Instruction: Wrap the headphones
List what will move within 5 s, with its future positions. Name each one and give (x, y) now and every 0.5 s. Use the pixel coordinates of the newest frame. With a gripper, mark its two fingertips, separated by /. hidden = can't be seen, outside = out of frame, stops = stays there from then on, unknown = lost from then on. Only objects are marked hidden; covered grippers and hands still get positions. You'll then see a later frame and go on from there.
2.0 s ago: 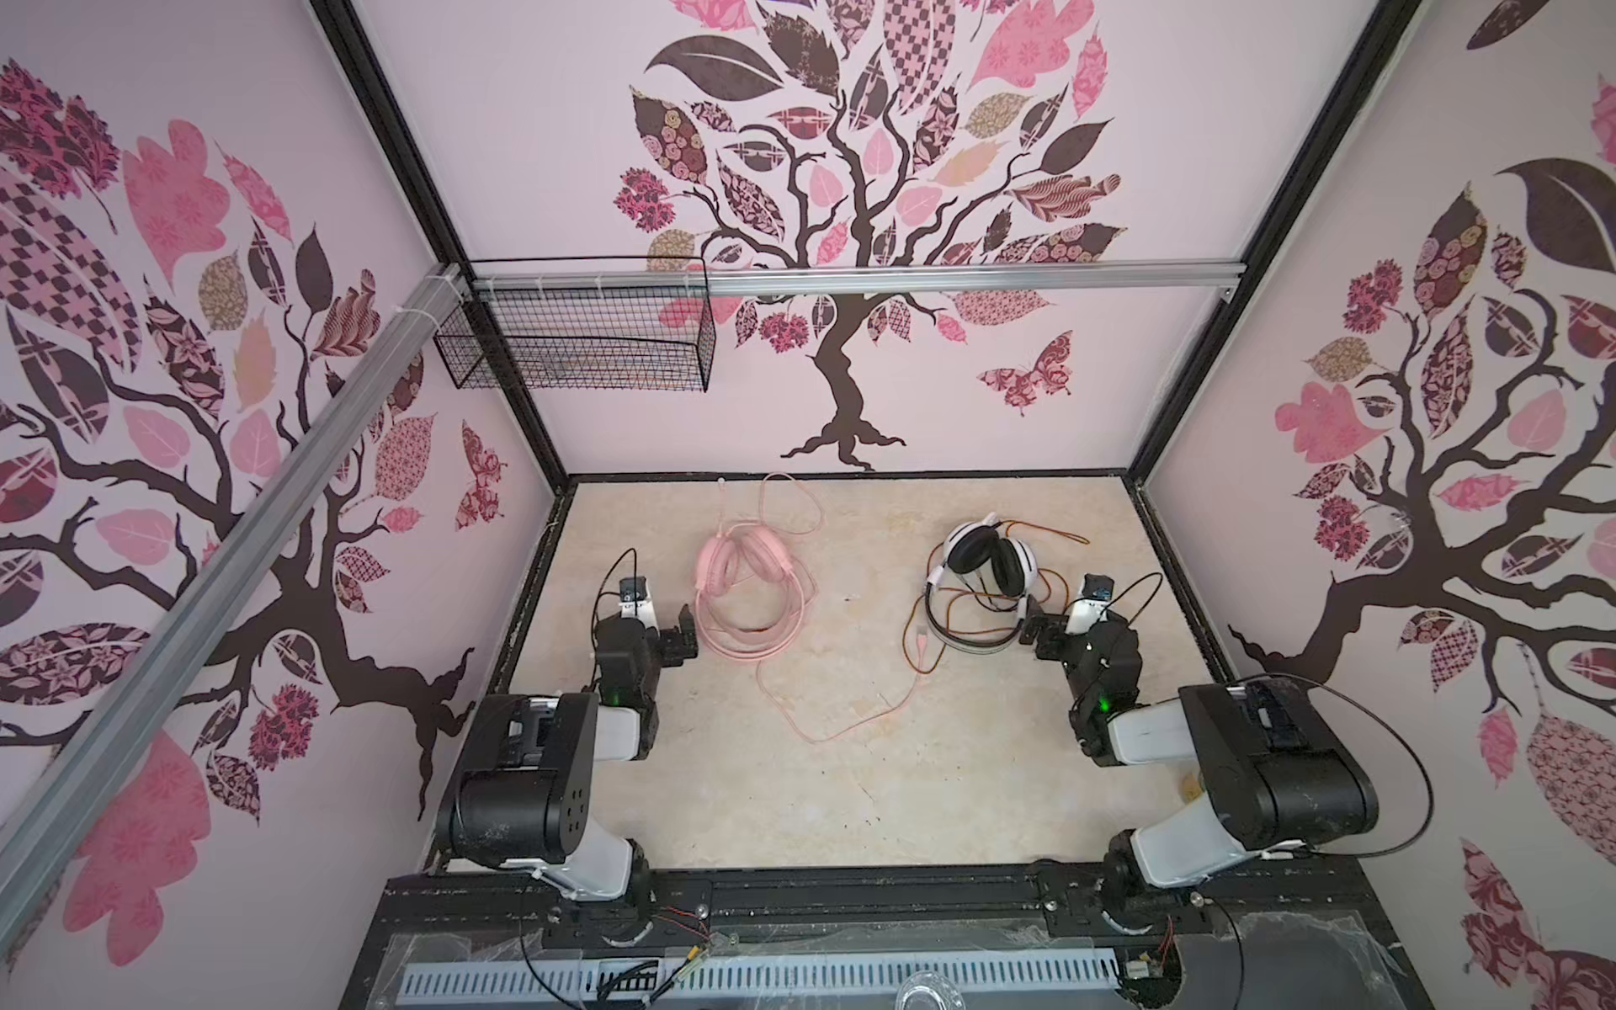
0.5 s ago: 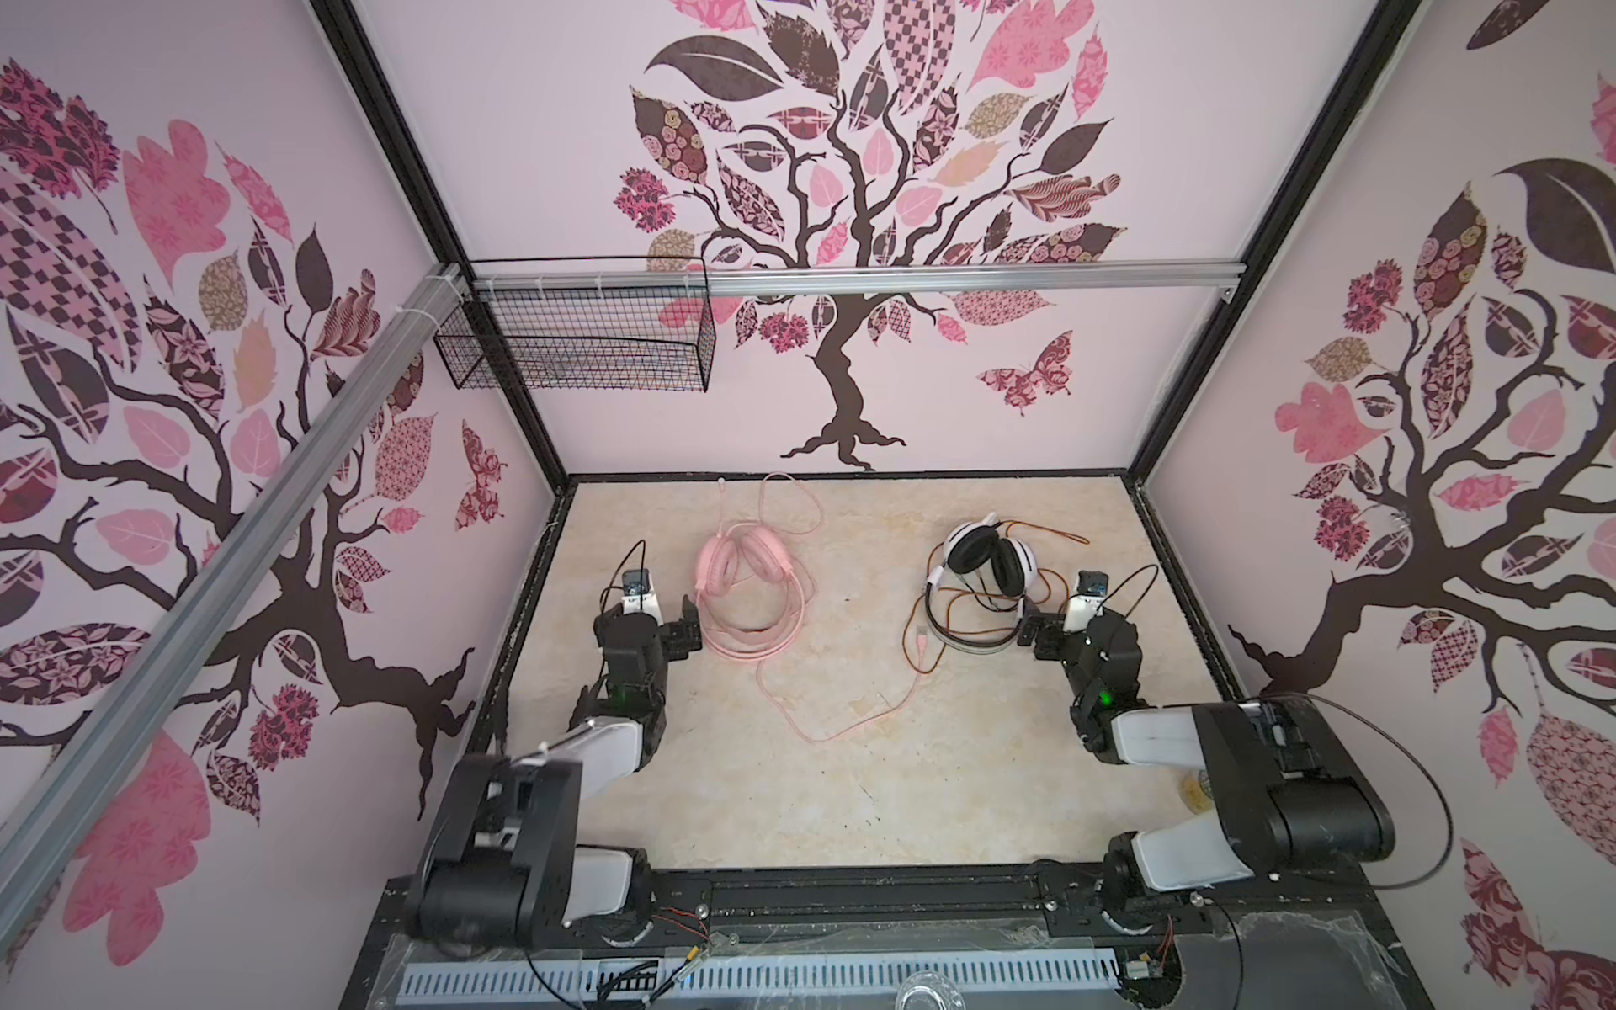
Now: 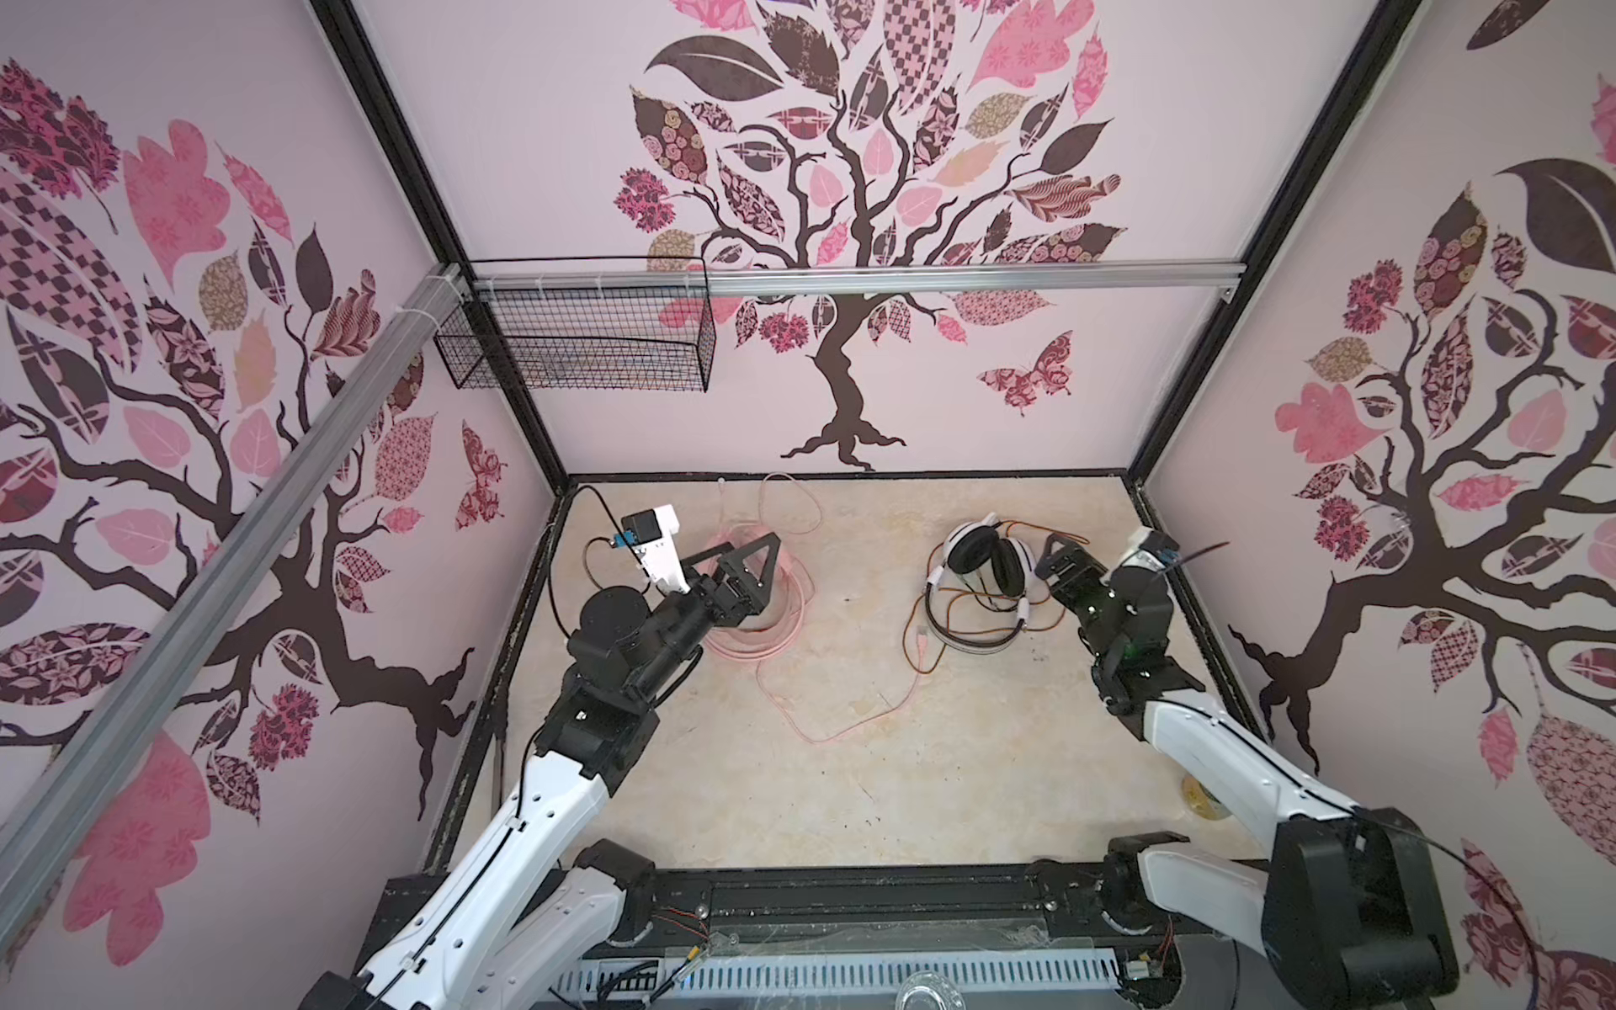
pink headphones with cable: (750, 588) (750, 588) (750, 588) (750, 588) (750, 588) (750, 596) (841, 635) (902, 655) stops
robot's left gripper: (733, 545)/(778, 539) (661, 625)/(711, 609) (654, 681)/(716, 675) (658, 685)/(719, 682) (661, 686)/(721, 683) (659, 684)/(721, 679) (655, 679)/(720, 671) (757, 666)/(821, 683) (814, 676)/(881, 674) stops
robot's right gripper: (1051, 536)/(1094, 570) (775, 551)/(827, 532) (761, 549)/(811, 535) (752, 552)/(795, 543) (749, 556)/(788, 546) (770, 559)/(788, 554) (883, 597)/(901, 597) (943, 641)/(962, 645) (971, 651)/(988, 660) (956, 643)/(973, 652) (957, 641)/(974, 650)

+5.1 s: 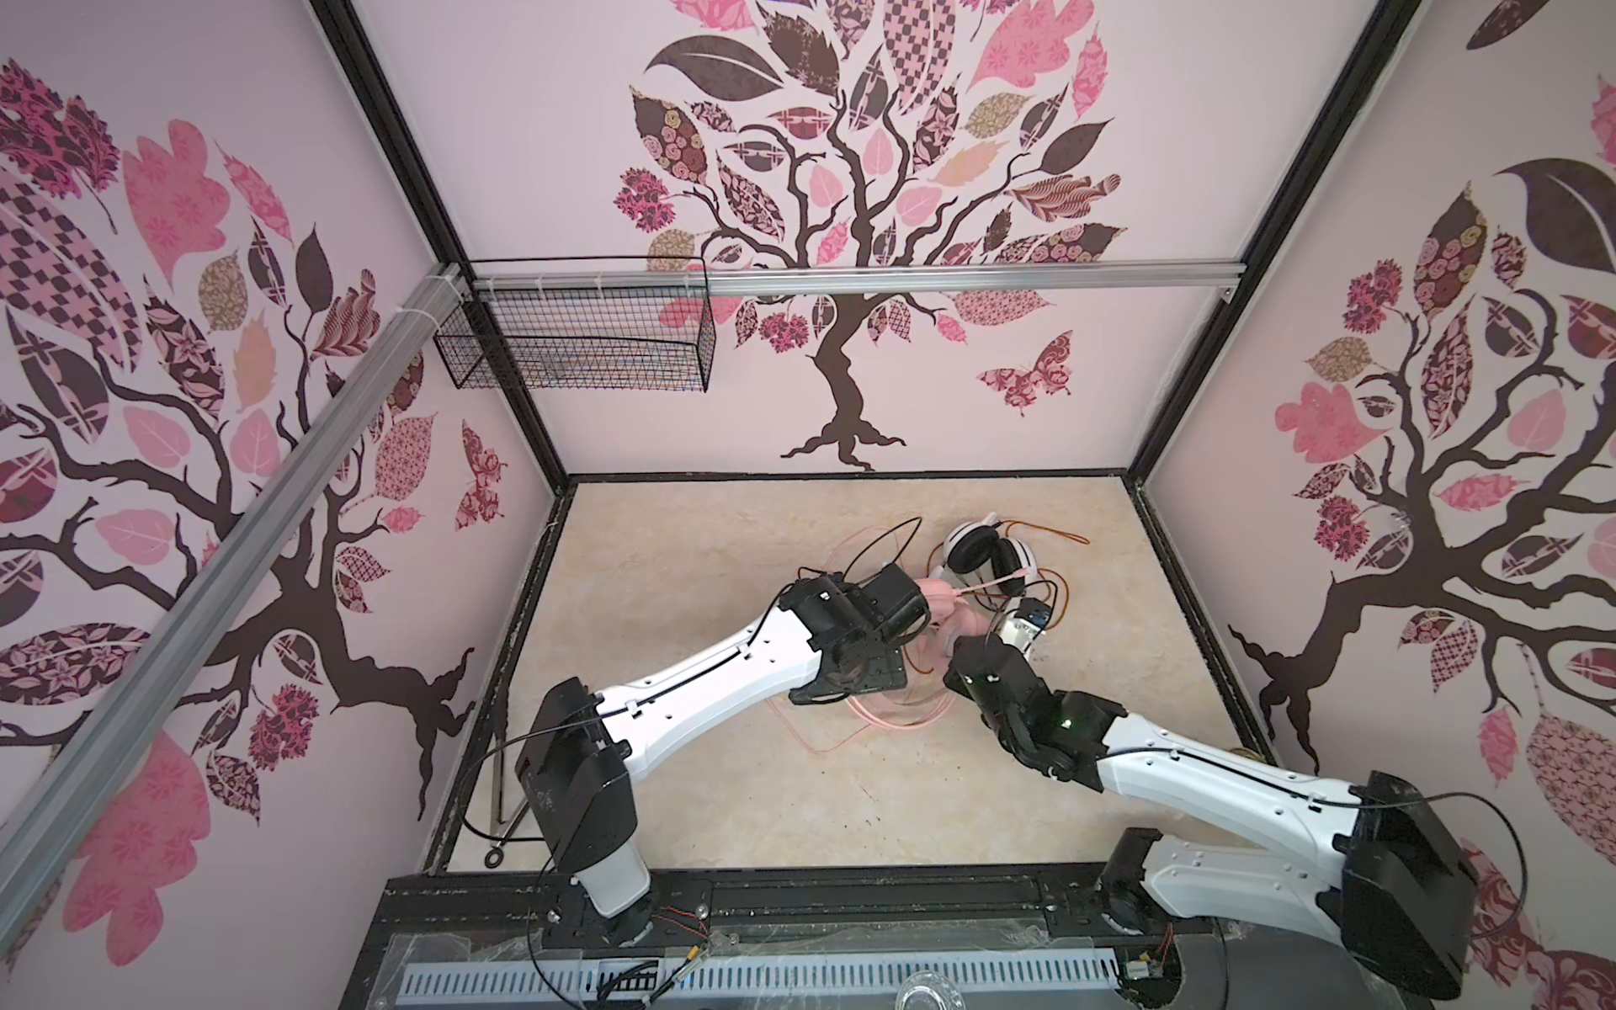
pink headphones with cable: (912, 654) (917, 646) (916, 646) (914, 646) (911, 646) (906, 646) (866, 658) (831, 670) stops
robot's left gripper: (815, 684)/(882, 673) (813, 688)/(880, 680) (820, 692)/(883, 679) (832, 697)/(870, 686) (831, 692)/(856, 685) (836, 683)/(842, 681) (777, 680)/(781, 680) (758, 696)/(762, 696) (757, 686)/(773, 687) (736, 693)/(790, 697) (740, 697)/(780, 700)
robot's right gripper: (958, 640)/(975, 650) (965, 634)/(983, 644) (967, 629)/(985, 639) (964, 633)/(981, 643) (959, 638)/(977, 648) (958, 637)/(975, 647) (948, 623)/(1005, 623) (986, 684)/(1038, 673) (977, 714)/(1027, 701) stops

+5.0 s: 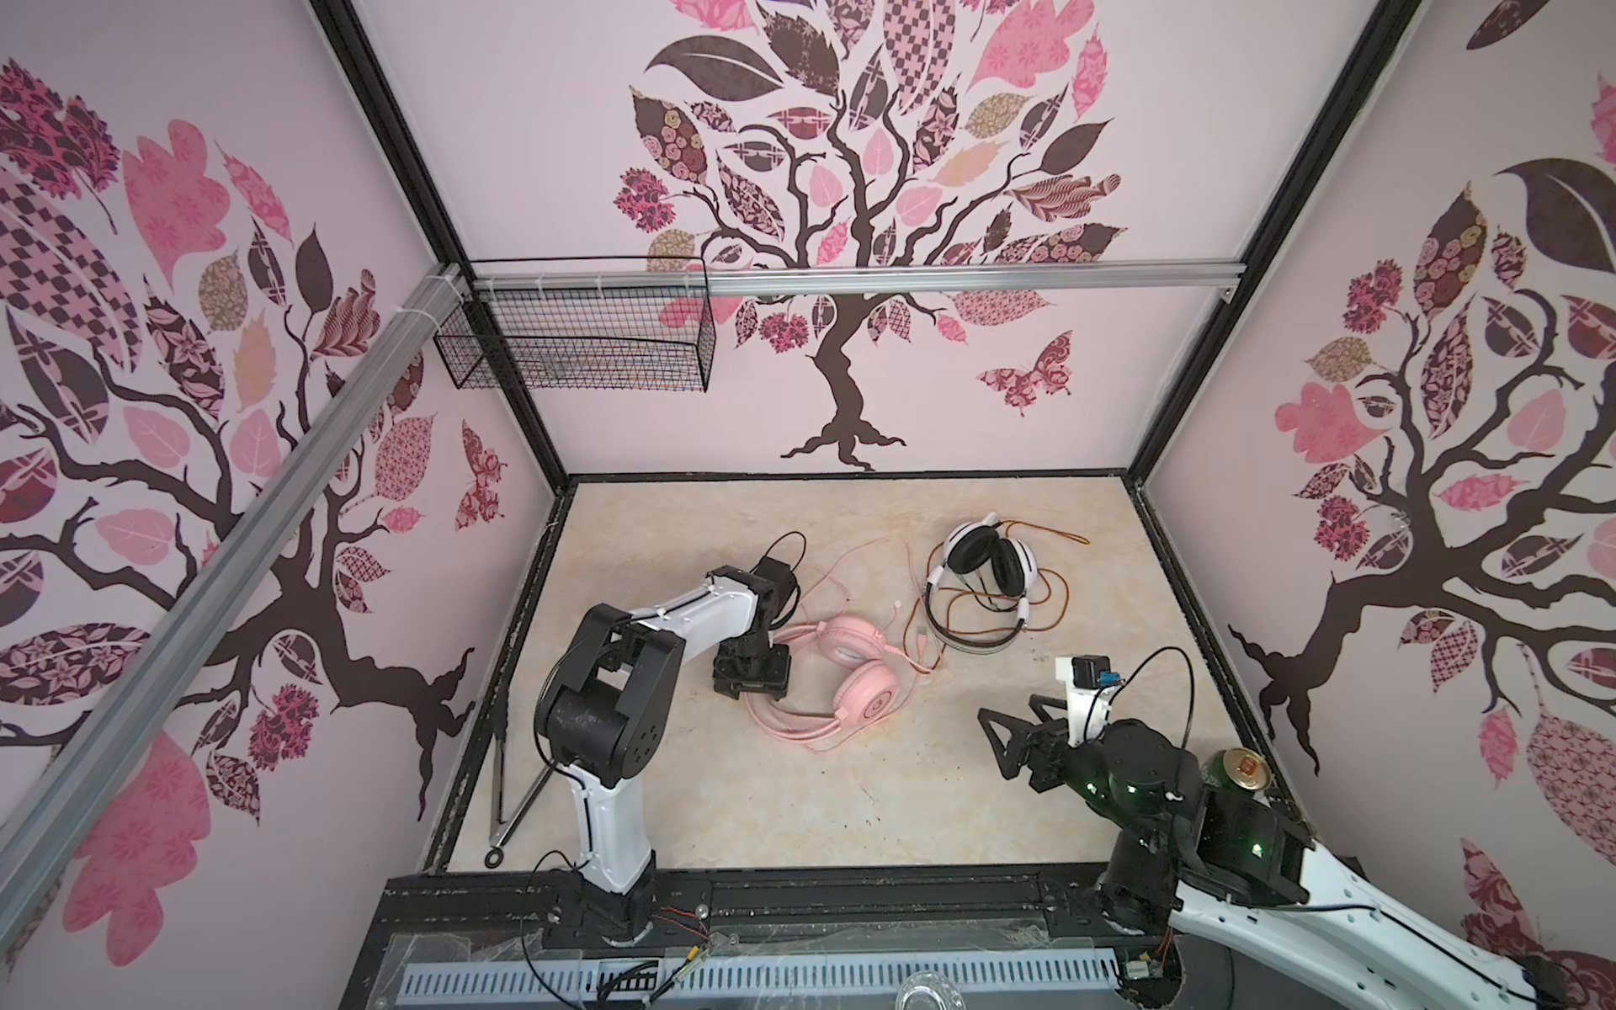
pink headphones with cable: (828, 674) (838, 667) (846, 646) (811, 677) (808, 642) (793, 564) (766, 556) (772, 545) (772, 553) (761, 582) (750, 611)
robot's left gripper: (741, 698)/(779, 699) (764, 700)/(771, 700) (767, 654)/(769, 654) (720, 684)/(722, 684) (721, 656)/(723, 656) (701, 607)/(703, 606) (672, 603)/(674, 601) (686, 596)/(688, 594) (694, 613)/(696, 612) (644, 612)/(647, 612) (644, 608)/(646, 608)
robot's right gripper: (979, 713)/(1028, 700) (981, 712)/(1030, 699) (971, 713)/(1024, 701) (965, 637)/(1011, 633) (963, 677)/(991, 685) (927, 674)/(966, 658) (896, 642)/(938, 625) (891, 632)/(921, 618) (915, 623)/(916, 622) (974, 625)/(977, 624) (927, 656)/(929, 653)

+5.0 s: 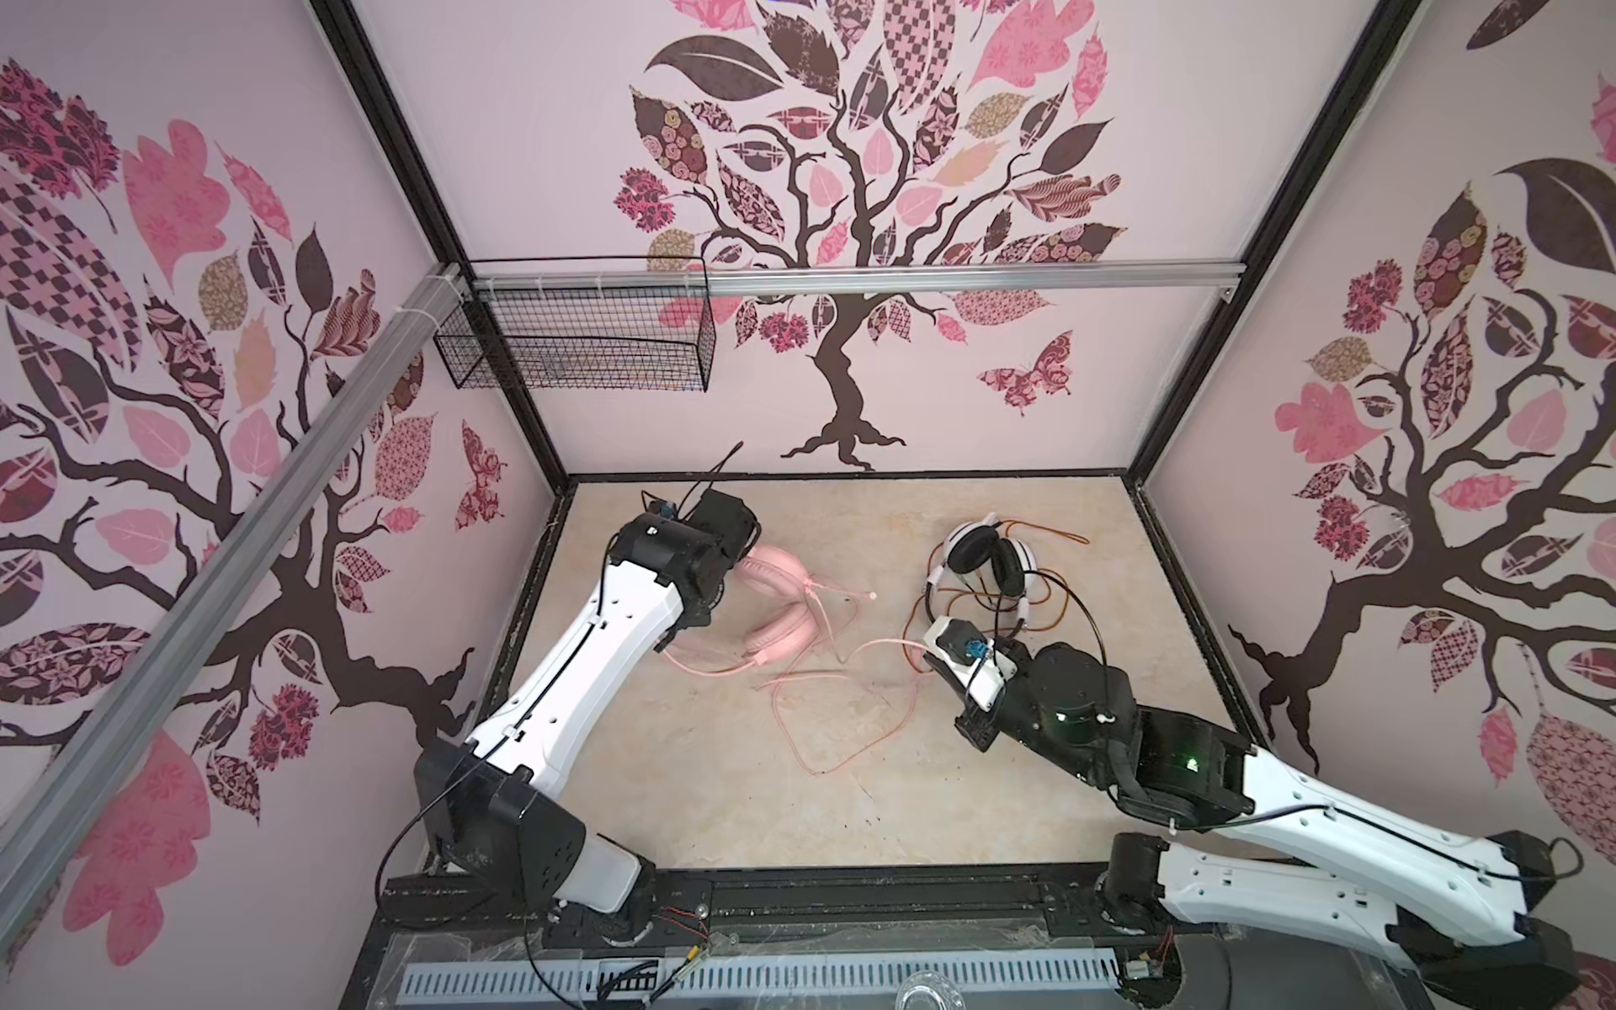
pink headphones with cable: (750, 611) (807, 654) (855, 684) (863, 689) (879, 680) (816, 581) (797, 550) (804, 534) (803, 520) (775, 494) (748, 484)
robot's left gripper: (644, 608)/(646, 608) (716, 636)/(719, 637) (766, 657)/(769, 658) (780, 670)/(782, 671) (792, 666)/(794, 667) (730, 600)/(733, 600) (711, 591)/(713, 590) (722, 577)/(724, 576) (722, 563)/(725, 562) (700, 541)/(701, 539) (668, 541)/(670, 539)
robot's right gripper: (927, 655)/(929, 653) (925, 600)/(927, 598) (906, 603)/(908, 601) (886, 598)/(888, 596) (872, 627)/(886, 612) (888, 695)/(916, 668) (813, 639)/(833, 641) (753, 594)/(776, 593) (742, 610)/(743, 610) (790, 668)/(791, 668) (875, 676)/(877, 675)

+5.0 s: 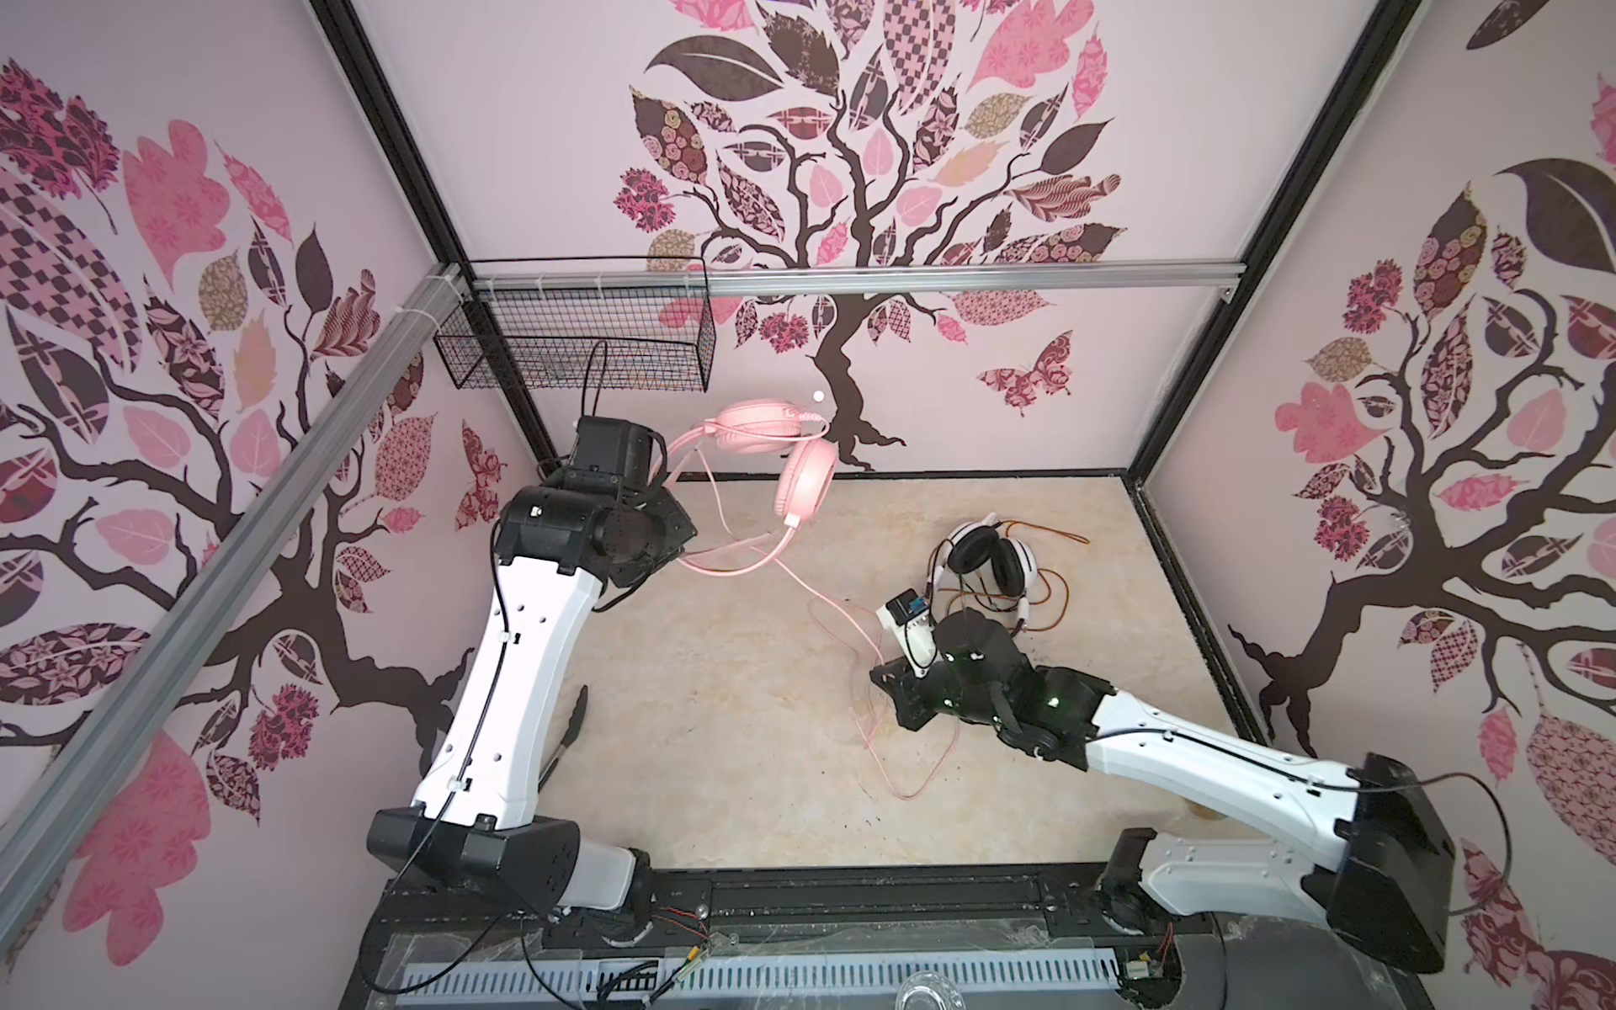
pink headphones with cable: (750, 482) (722, 502) (752, 568) (795, 621) (801, 643) (828, 679) (848, 695) (856, 697) (845, 671) (823, 600) (780, 568)
robot's left gripper: (672, 541)/(674, 539) (627, 549)/(630, 548) (644, 575)/(646, 574) (694, 583)/(696, 583) (696, 599)/(698, 600) (754, 637)/(756, 638) (773, 657)/(775, 659) (769, 656)/(772, 657) (762, 655)/(764, 656) (708, 594)/(710, 594) (686, 584)/(688, 583)
robot's right gripper: (871, 676)/(873, 675) (886, 682)/(888, 679) (904, 632)/(906, 629) (910, 614)/(912, 612) (914, 592)/(915, 590) (865, 613)/(866, 610) (853, 601)/(855, 595) (874, 590)/(877, 585) (876, 610)/(898, 584) (850, 677)/(877, 648) (835, 668)/(863, 644)

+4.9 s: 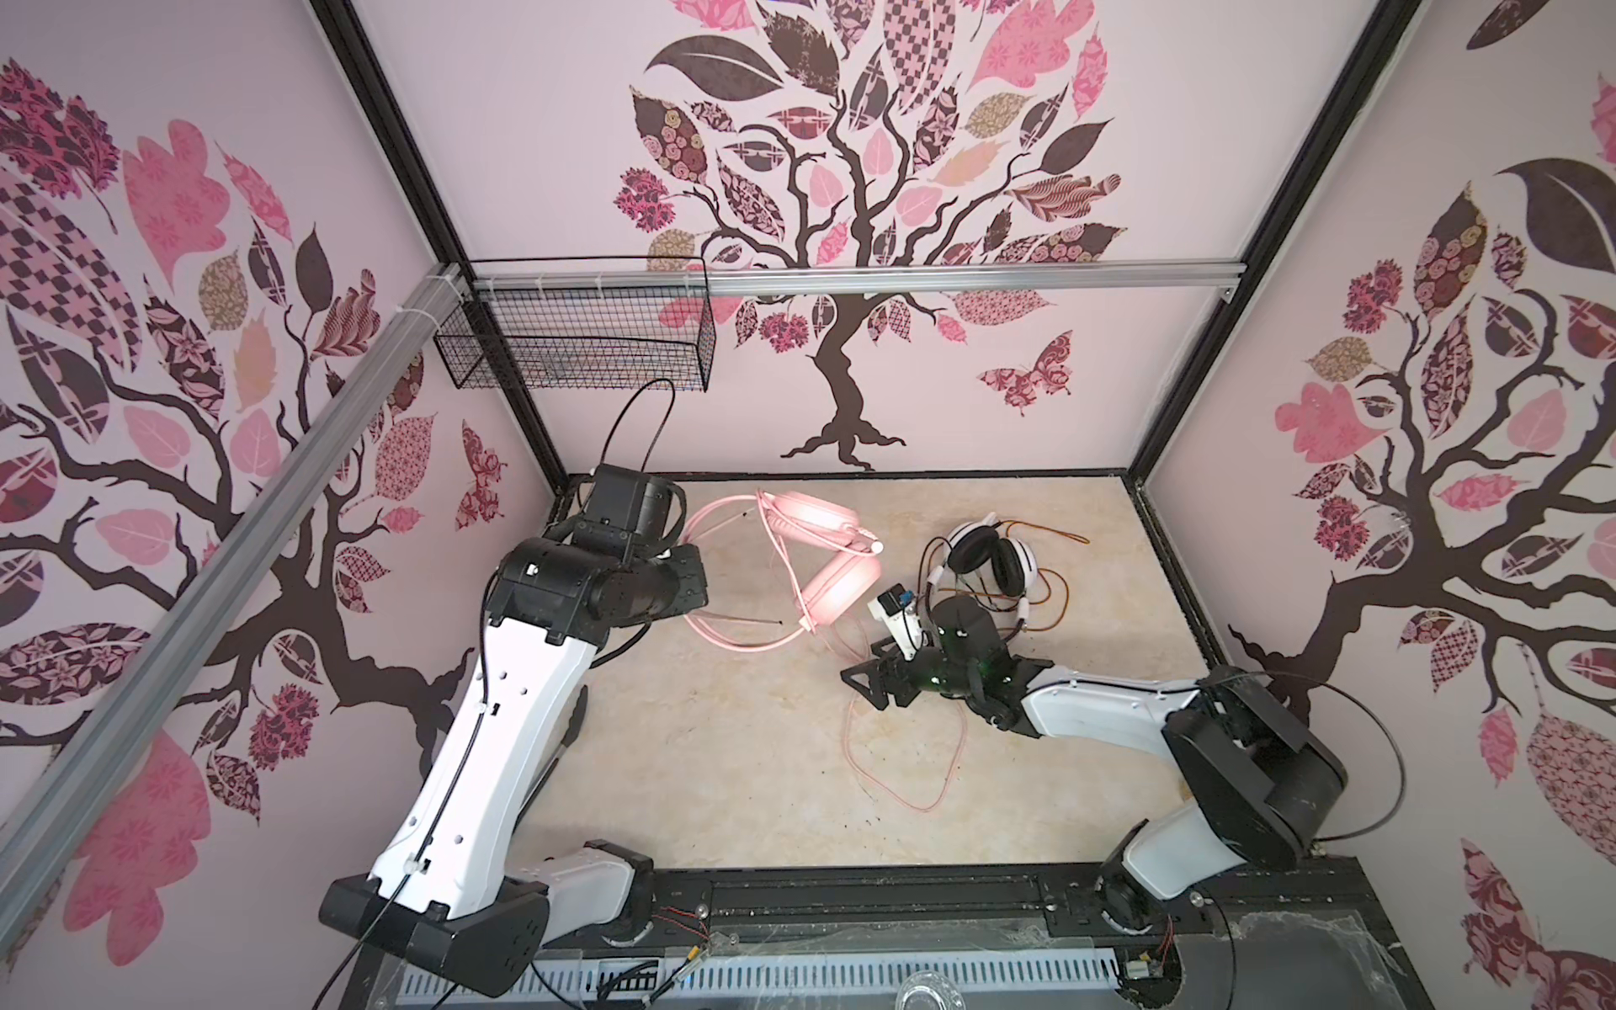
pink headphones with cable: (780, 568) (780, 566) (749, 528) (743, 535) (778, 578) (763, 571) (750, 578) (763, 487) (778, 465) stops
robot's left gripper: (686, 586)/(688, 585) (686, 583)/(688, 582) (656, 559)/(658, 558) (638, 568)/(640, 566) (670, 575)/(673, 575) (664, 557)/(666, 557) (640, 567)/(643, 567) (639, 510)/(642, 510) (659, 481)/(662, 480) stops
robot's right gripper: (842, 675)/(871, 650) (816, 646)/(833, 633) (840, 672)/(841, 671) (853, 659)/(855, 656) (887, 607)/(890, 603) (915, 540)/(932, 524) (972, 554)/(1003, 547) (884, 646)/(910, 636) (821, 634)/(835, 596) (814, 647)/(835, 628) (784, 652)/(798, 646)

